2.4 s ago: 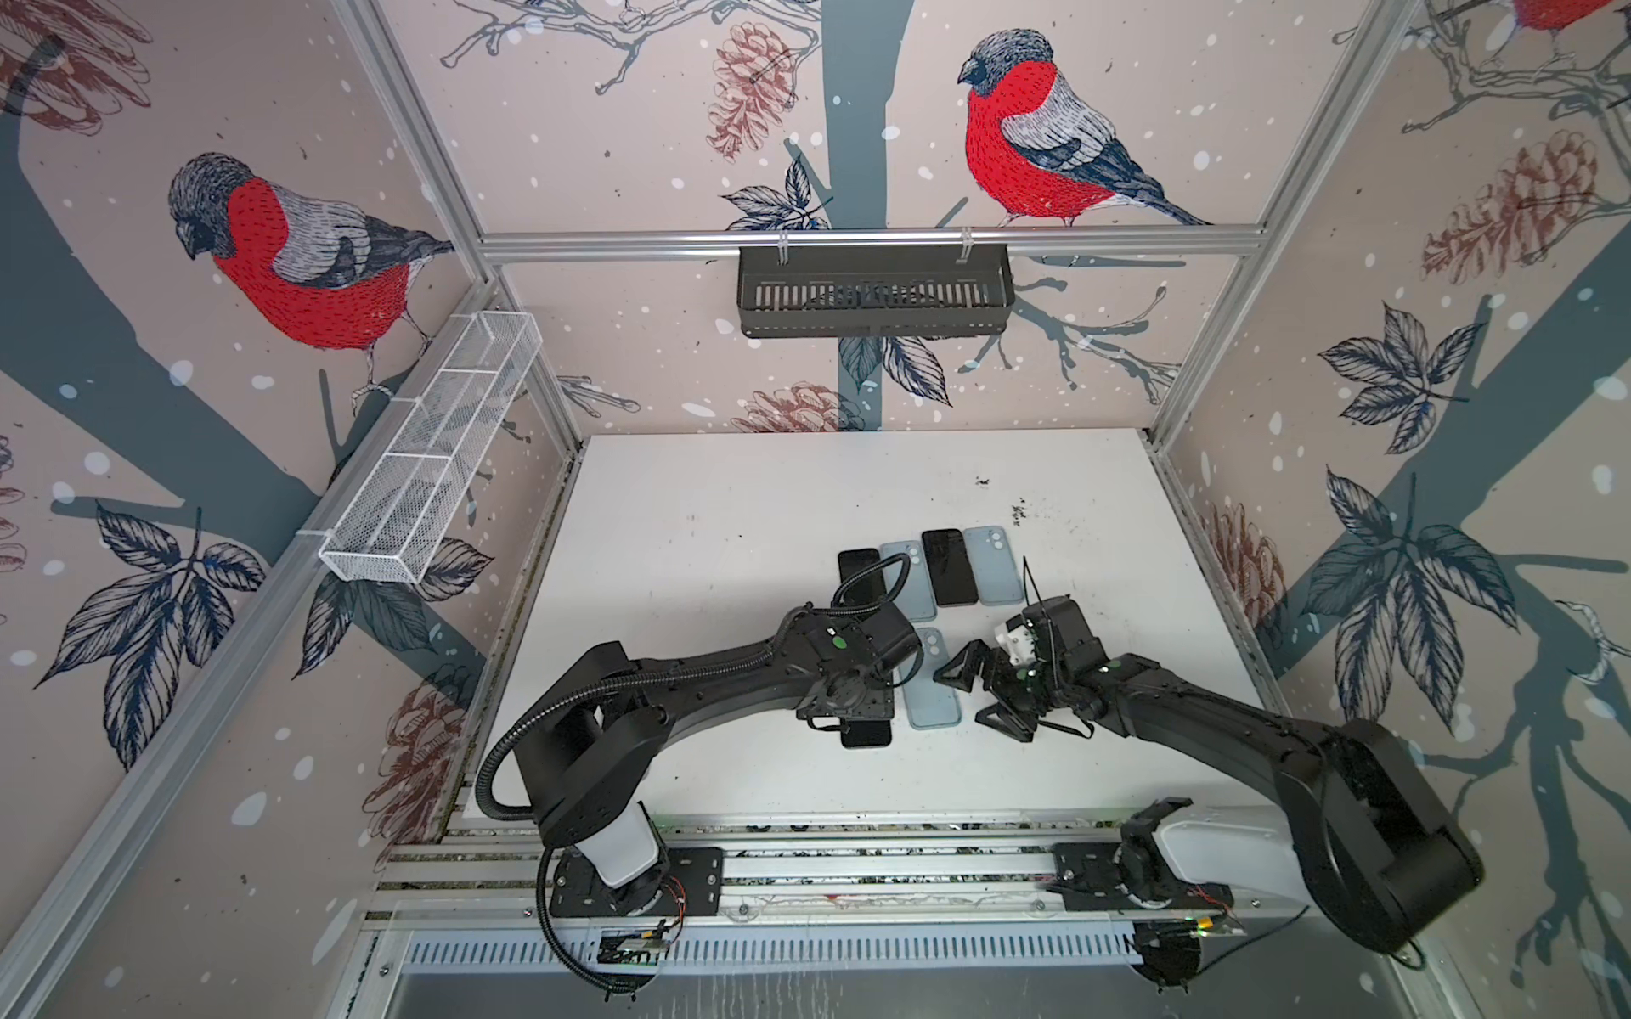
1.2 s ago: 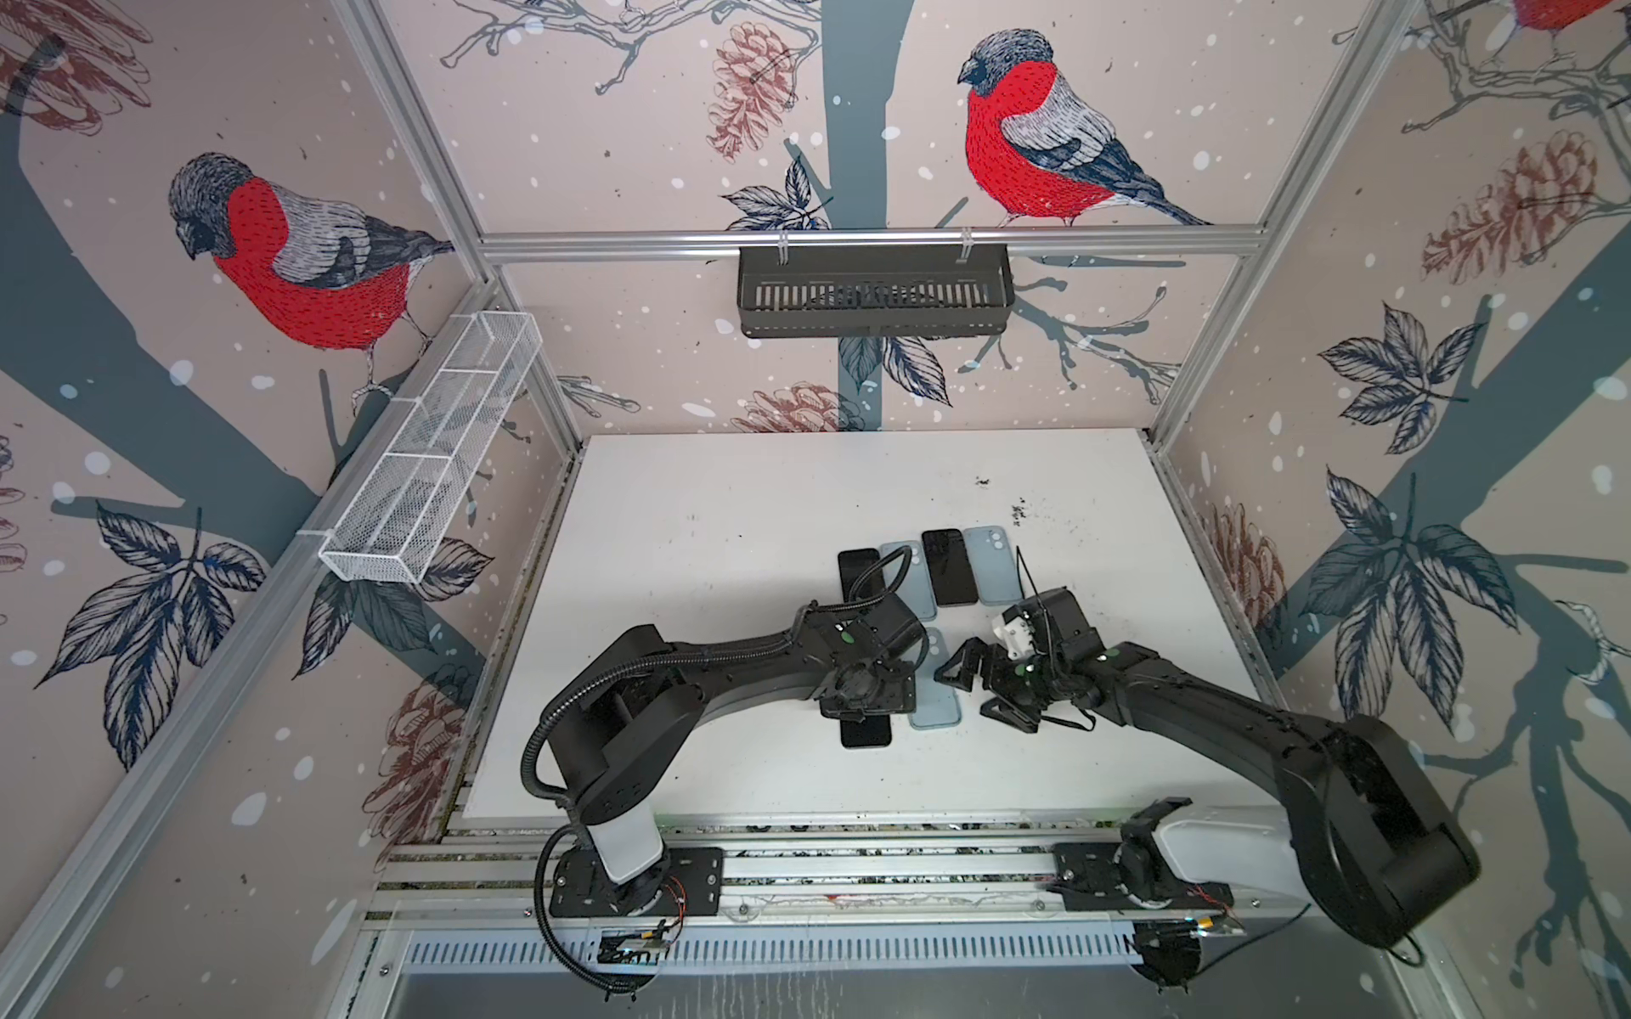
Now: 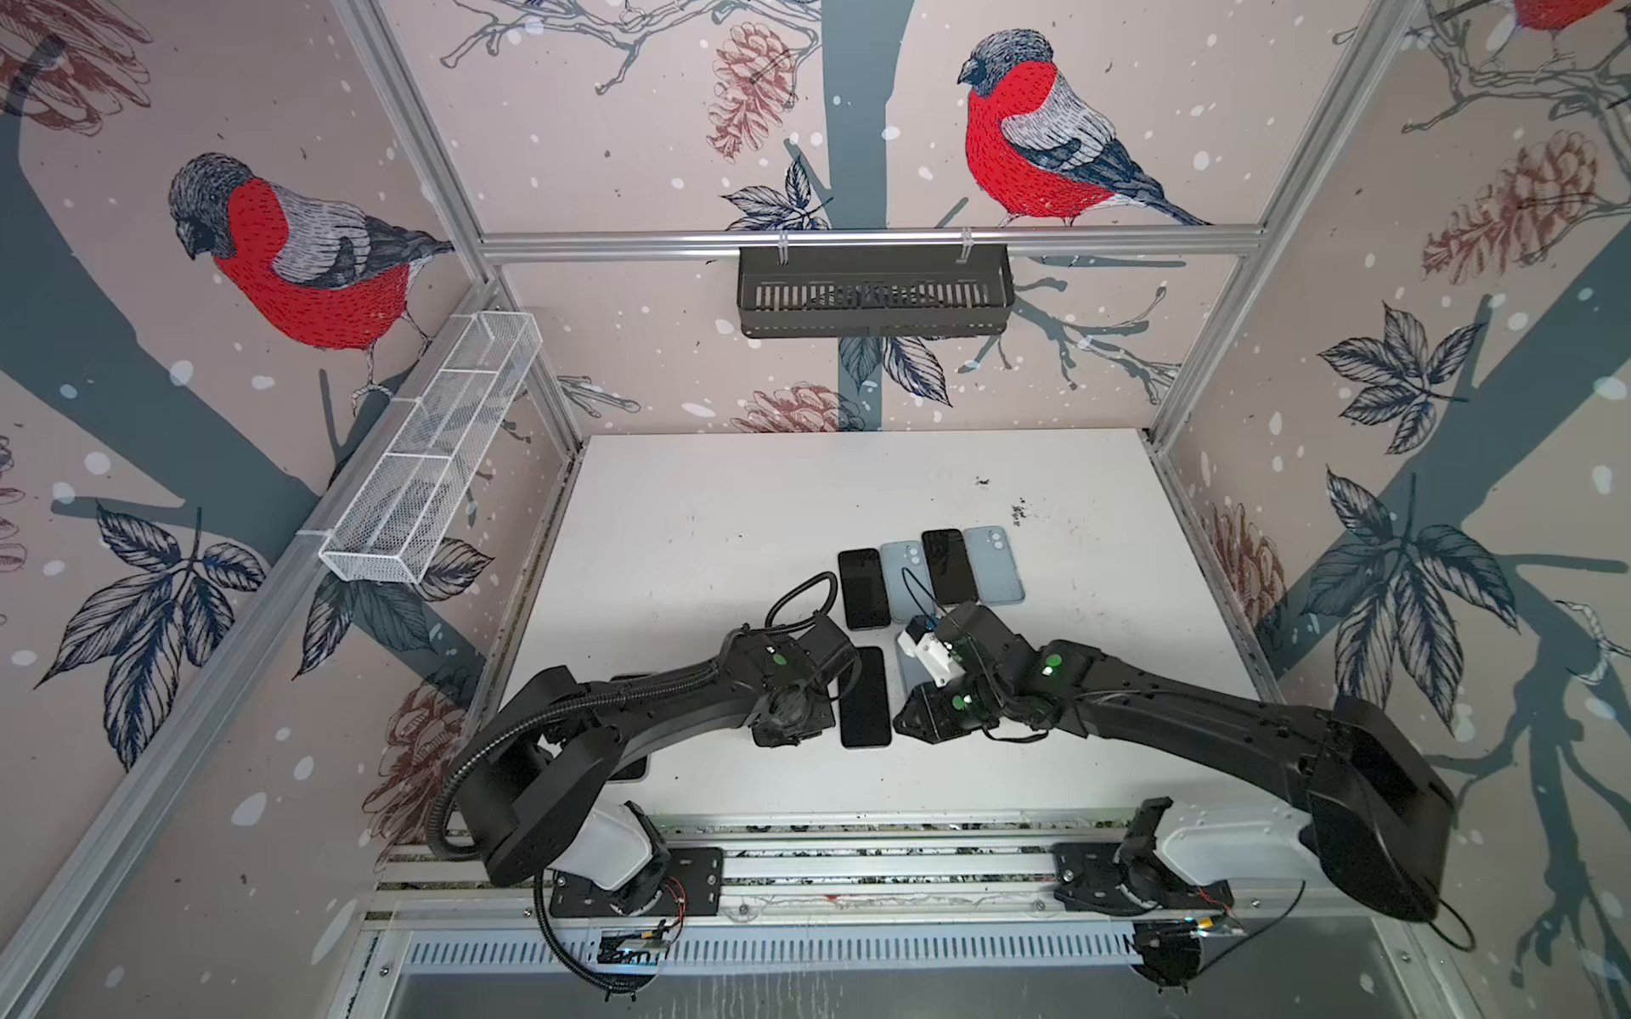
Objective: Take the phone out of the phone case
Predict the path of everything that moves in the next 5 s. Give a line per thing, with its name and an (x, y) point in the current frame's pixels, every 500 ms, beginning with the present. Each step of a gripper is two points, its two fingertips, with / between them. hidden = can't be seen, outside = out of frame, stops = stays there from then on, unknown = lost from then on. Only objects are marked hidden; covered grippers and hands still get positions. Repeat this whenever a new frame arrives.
robot's left gripper: (796, 726)/(808, 723) (827, 708)/(834, 706) (852, 700)/(858, 698) (804, 679)/(838, 666) (725, 681)/(777, 654) (636, 681)/(698, 644) (604, 689)/(669, 657) (614, 753)/(665, 696) (612, 762)/(655, 700) (620, 762)/(658, 699) (627, 764)/(663, 701)
robot's right gripper: (895, 727)/(906, 725) (888, 754)/(896, 751) (898, 762)/(905, 758) (895, 762)/(901, 760) (893, 740)/(899, 738) (875, 734)/(918, 707) (894, 673)/(942, 656) (898, 676)/(945, 660) (914, 664)/(961, 654) (921, 652)/(969, 646) (920, 649)/(967, 644)

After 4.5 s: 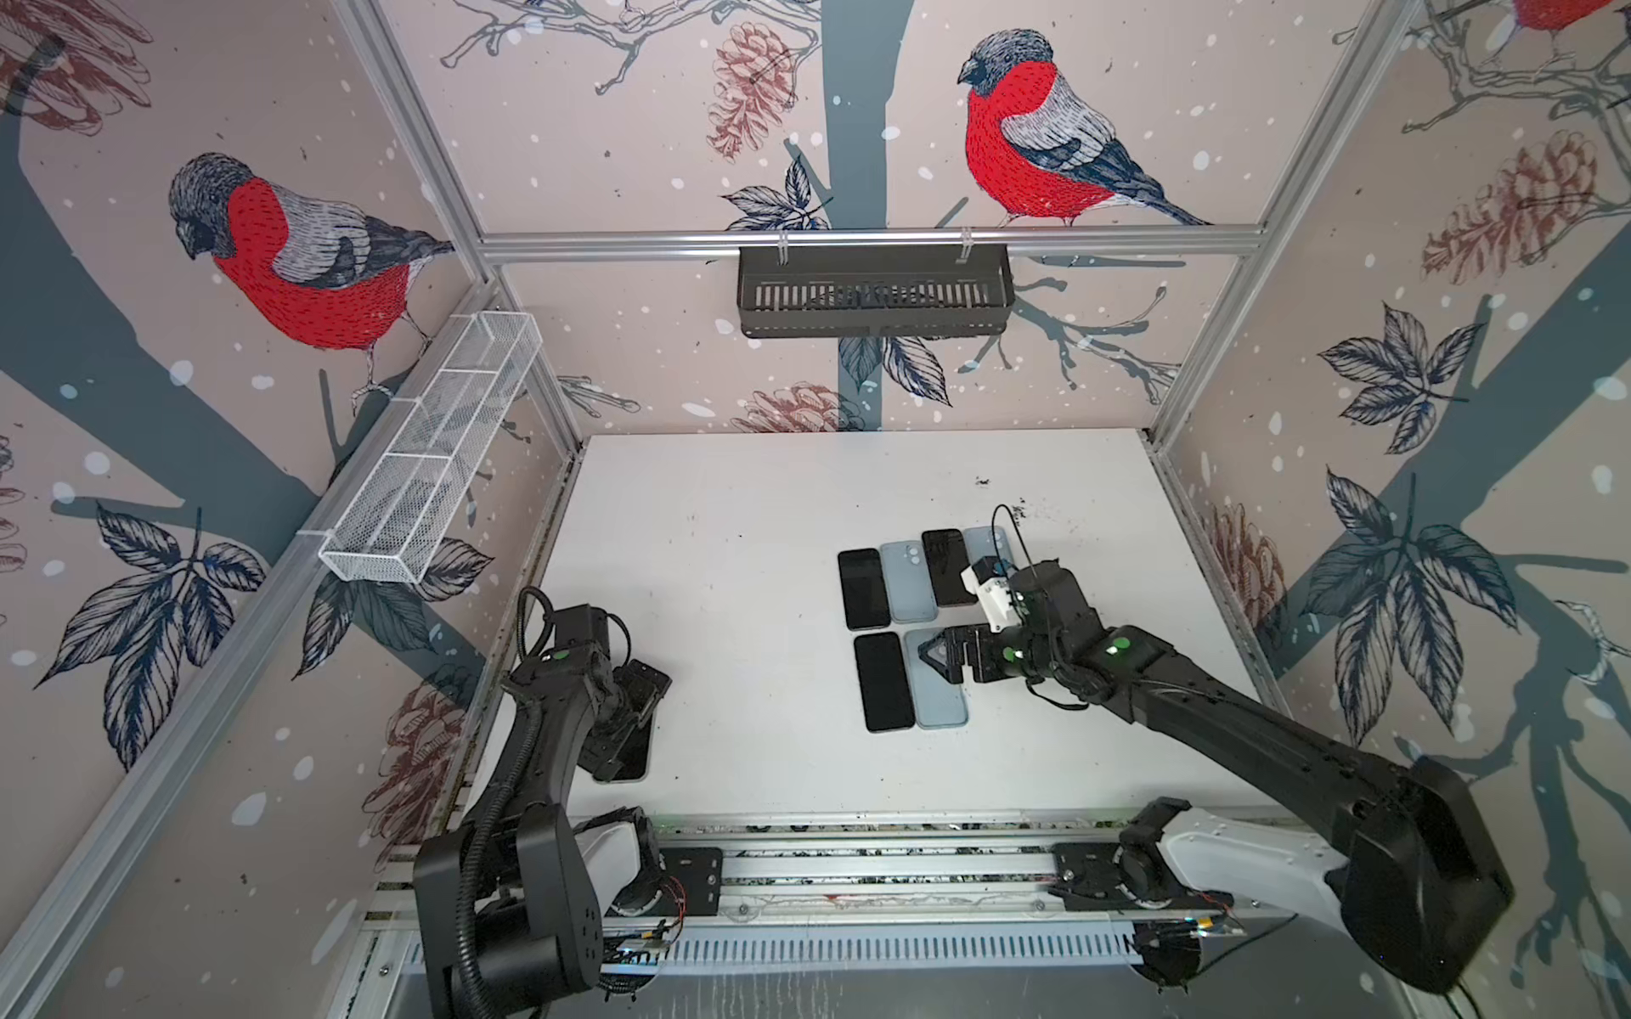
robot's left gripper: (620, 762)/(658, 699) (627, 764)/(663, 701) (654, 702)/(680, 645) (622, 722)/(657, 660) (623, 773)/(660, 709) (630, 784)/(663, 718) (654, 715)/(674, 654) (634, 726)/(662, 662) (620, 771)/(656, 705) (629, 788)/(662, 720) (628, 782)/(659, 715)

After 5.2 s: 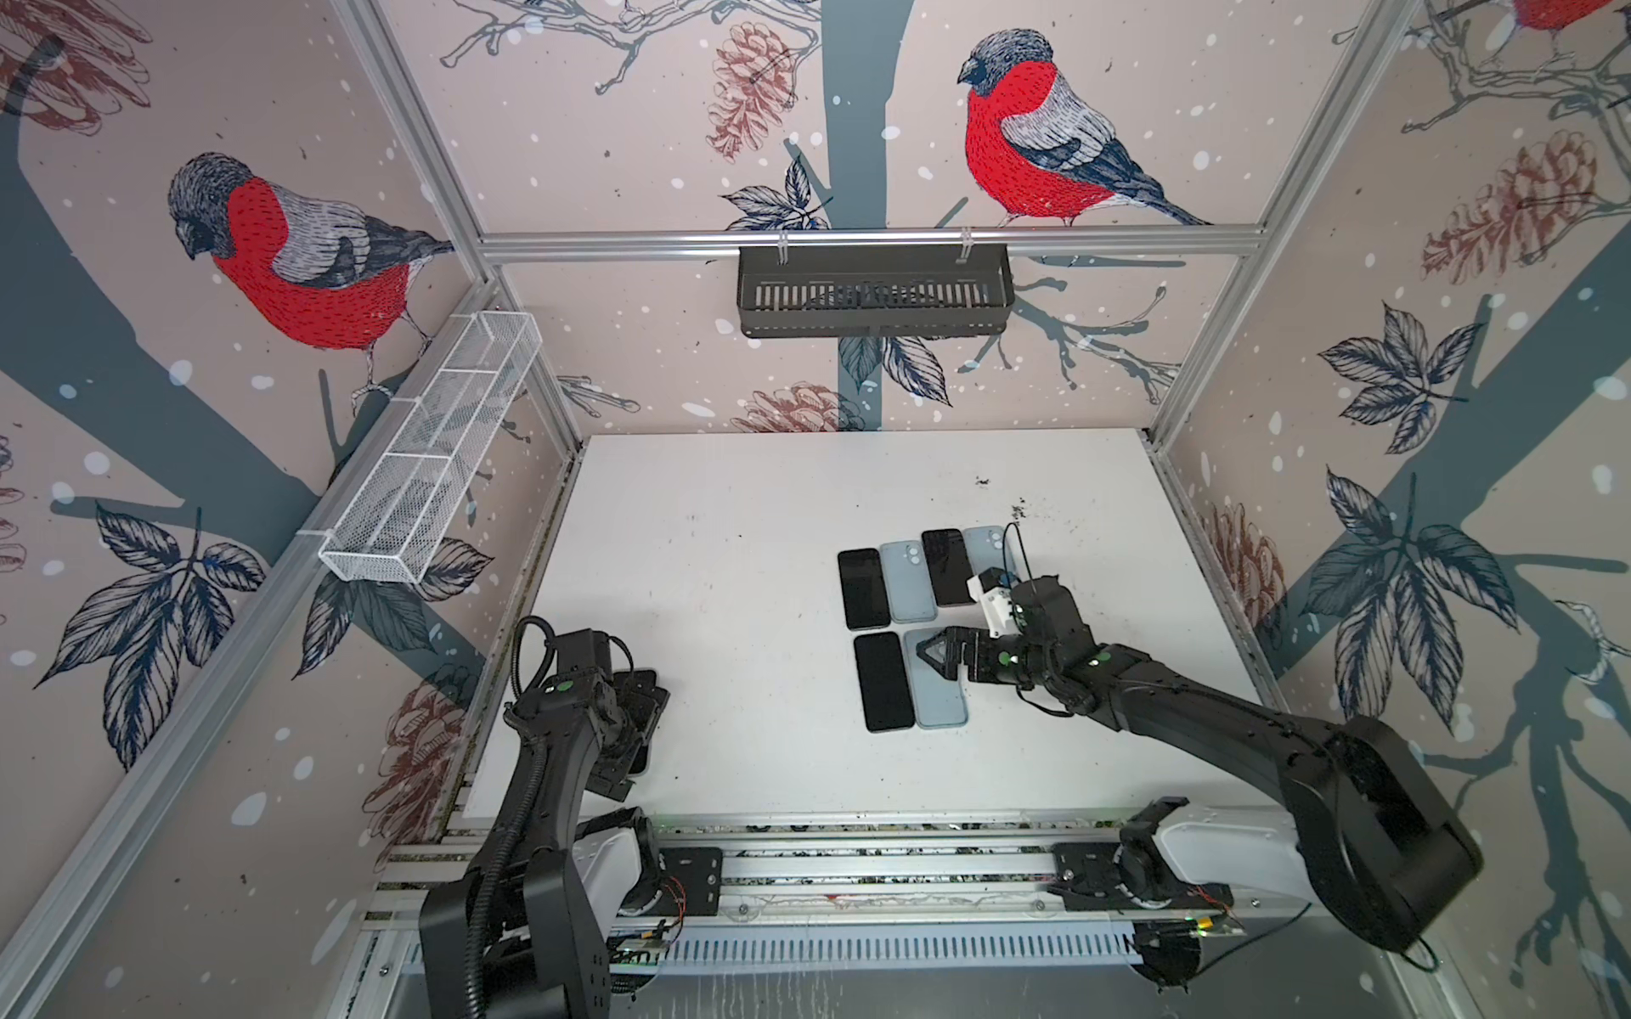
black phone in pale case: (624, 723) (627, 716) (635, 657) (633, 657) (632, 657) (632, 657) (631, 656) (630, 655) (652, 637) (691, 609) (739, 576)
robot's left gripper: (631, 781)/(659, 715) (636, 773)/(663, 709) (654, 663)/(687, 612) (592, 644)/(650, 609) (598, 647)/(657, 622) (604, 654)/(661, 628) (604, 661)/(657, 637) (608, 658)/(653, 638) (631, 639)/(670, 611) (671, 610)/(705, 580) (717, 573)/(747, 542)
robot's right gripper: (919, 651)/(963, 654) (920, 647)/(963, 653) (914, 638)/(957, 644) (906, 615)/(948, 620) (894, 604)/(936, 608) (888, 602)/(931, 606) (886, 601)/(929, 604) (883, 595)/(926, 598) (879, 596)/(923, 598) (815, 619)/(853, 606) (772, 609)/(803, 596)

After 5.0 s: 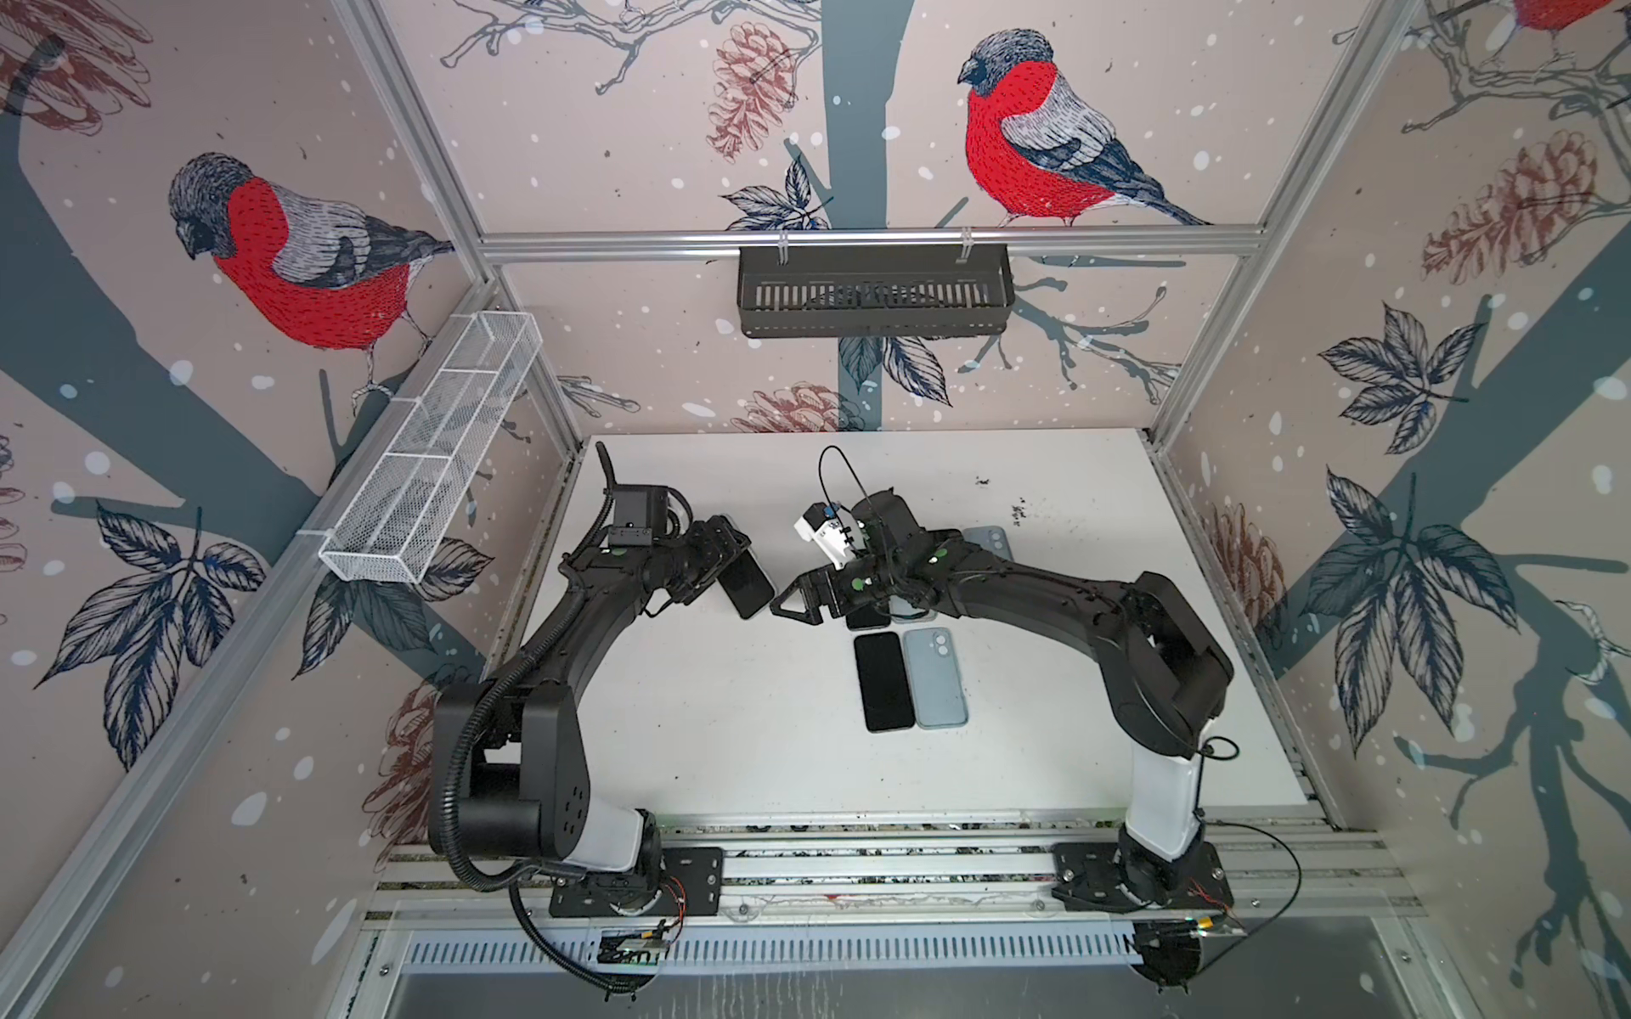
black phone in pale case: (739, 576) (756, 576) (772, 569) (816, 543) (891, 512) (901, 529) (889, 547) (882, 555) (881, 533) (872, 425) (870, 393)
robot's left gripper: (717, 573)/(747, 542) (736, 575)/(765, 544) (747, 569)/(774, 538) (758, 521)/(791, 489) (788, 458)/(821, 456) (809, 480)/(833, 513) (834, 511)/(843, 542) (842, 530)/(845, 547) (849, 538)/(850, 543) (831, 402)/(833, 403) (832, 401)/(832, 397)
robot's right gripper: (772, 609)/(803, 596) (771, 594)/(787, 588) (782, 593)/(786, 592) (841, 575)/(845, 574) (920, 548)/(924, 545) (940, 554)/(942, 548) (922, 580)/(922, 574) (918, 579)/(918, 573) (917, 577)/(919, 557) (967, 460)/(1001, 451) (956, 436)/(968, 448)

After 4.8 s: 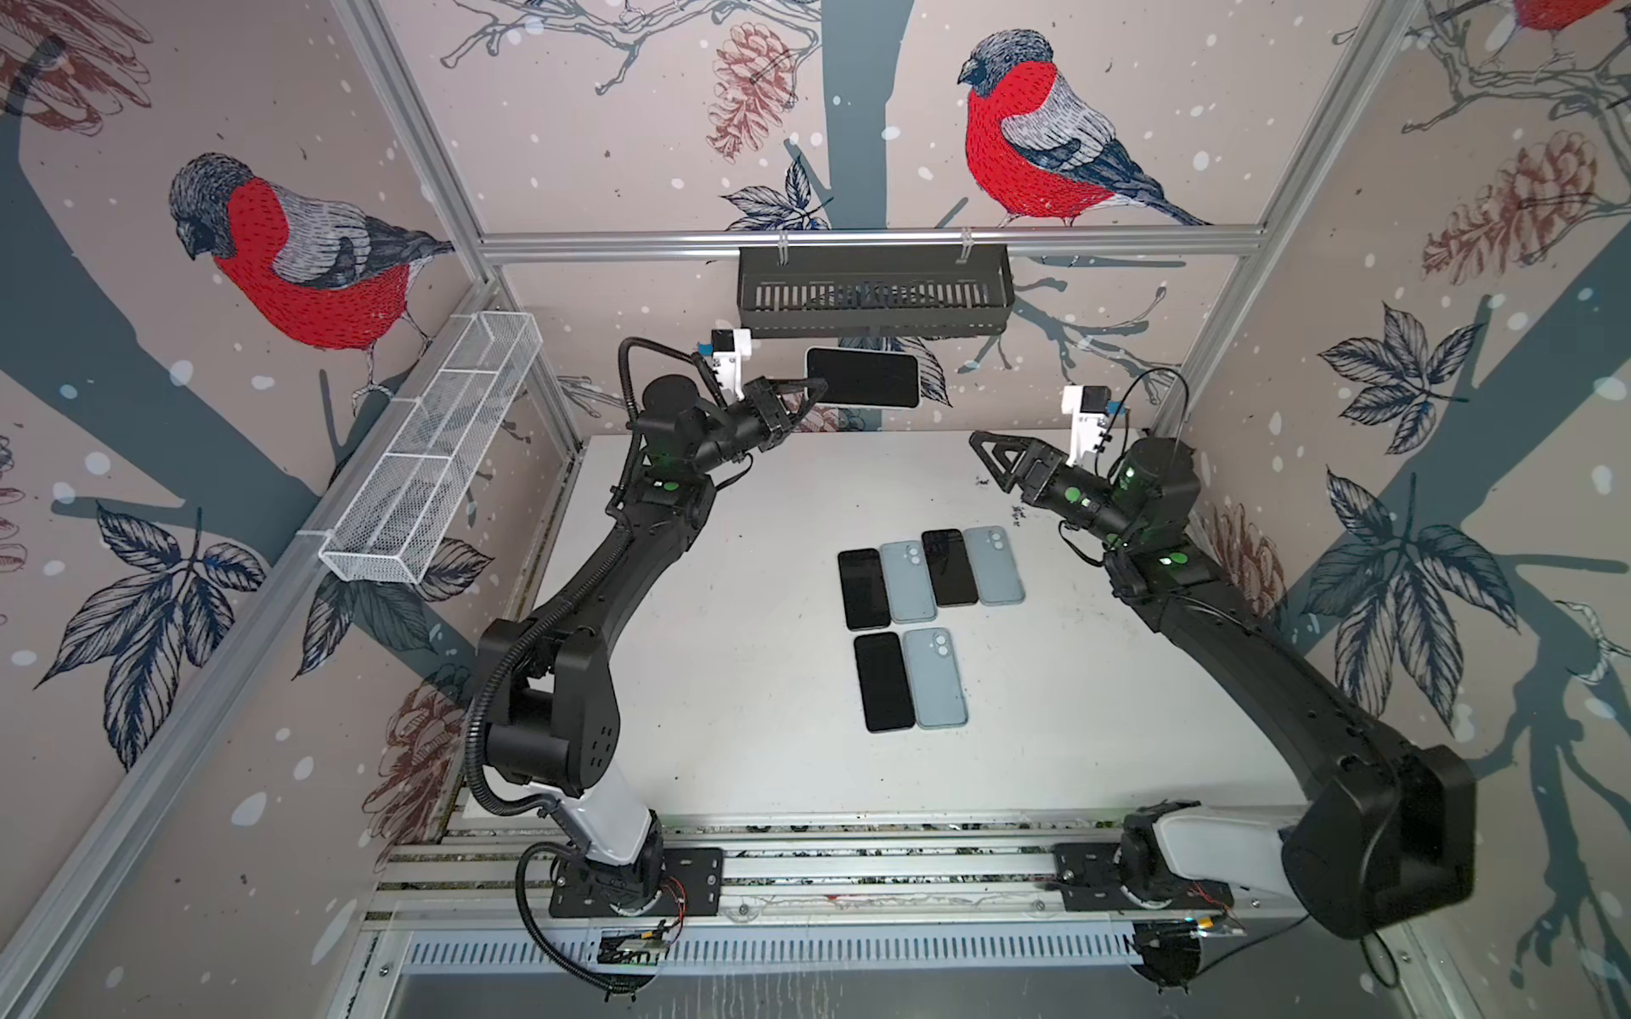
black phone in pale case: (861, 377) (879, 411) (890, 410) (895, 410) stops
robot's left gripper: (824, 385)/(826, 383) (843, 427)/(843, 422) (851, 424)/(850, 419) (854, 426)/(854, 422) (856, 428)/(855, 423) (868, 426)/(867, 421) (868, 418)/(867, 412) (856, 410)/(856, 405) (855, 412)/(855, 408) (854, 413)/(854, 408) (869, 417)/(869, 413)
robot's right gripper: (972, 438)/(994, 446) (947, 431)/(954, 445) (941, 431)/(942, 440) (942, 428)/(942, 434) (944, 438)/(943, 439) (953, 465)/(953, 462) (963, 460)/(967, 442) (949, 449)/(947, 449) (953, 434)/(948, 438) (951, 439)/(950, 439) (959, 450)/(957, 449)

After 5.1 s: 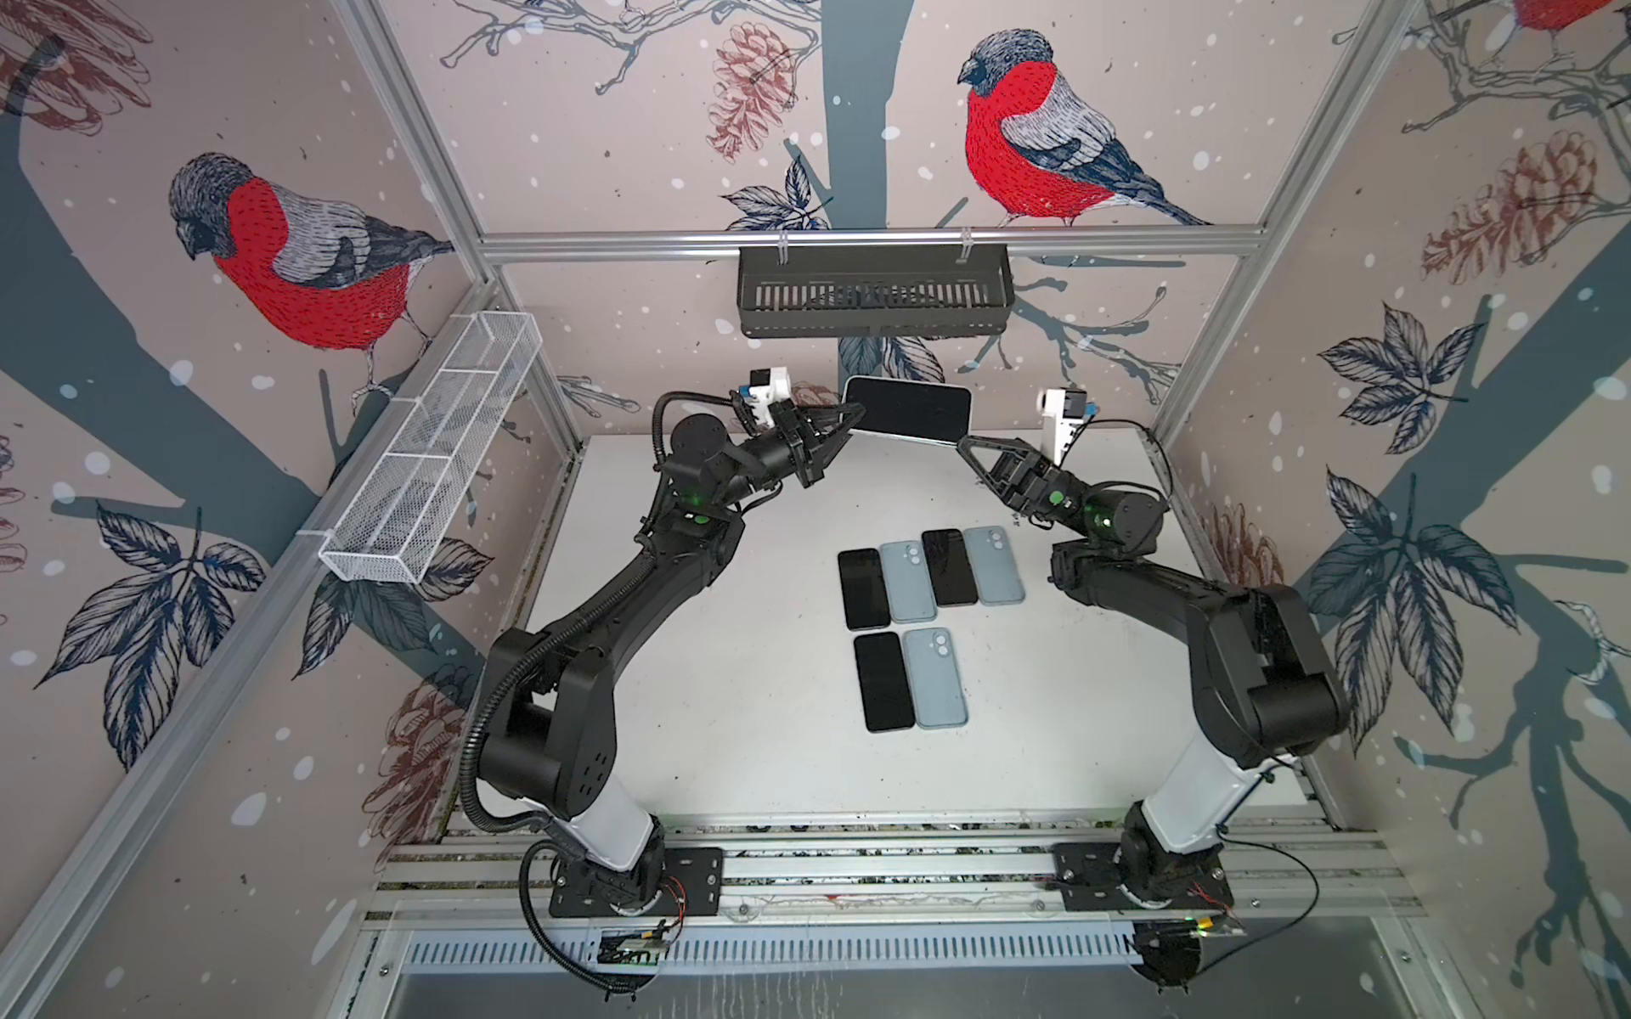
black phone in pale case: (907, 408) (914, 401) (918, 397) (920, 396) (923, 389) (928, 376) (898, 386) (890, 467) (882, 527) (887, 548) (890, 555)
robot's left gripper: (867, 416)/(867, 411) (881, 405)/(880, 400) (871, 402)/(869, 397) (871, 401)/(870, 396) (880, 397)/(878, 392) (885, 386)/(883, 380) (850, 351)/(852, 348) (854, 439)/(859, 441) (864, 508)/(867, 513) (874, 526)/(876, 532) (876, 534)/(878, 541)
robot's right gripper: (958, 443)/(957, 441) (957, 449)/(956, 448) (987, 422)/(983, 406) (966, 433)/(961, 423) (959, 425)/(962, 416) (961, 438)/(975, 429) (995, 438)/(1021, 419) (987, 487)/(1010, 451) (980, 533)/(991, 494) (938, 593)/(937, 557) (931, 598)/(929, 571)

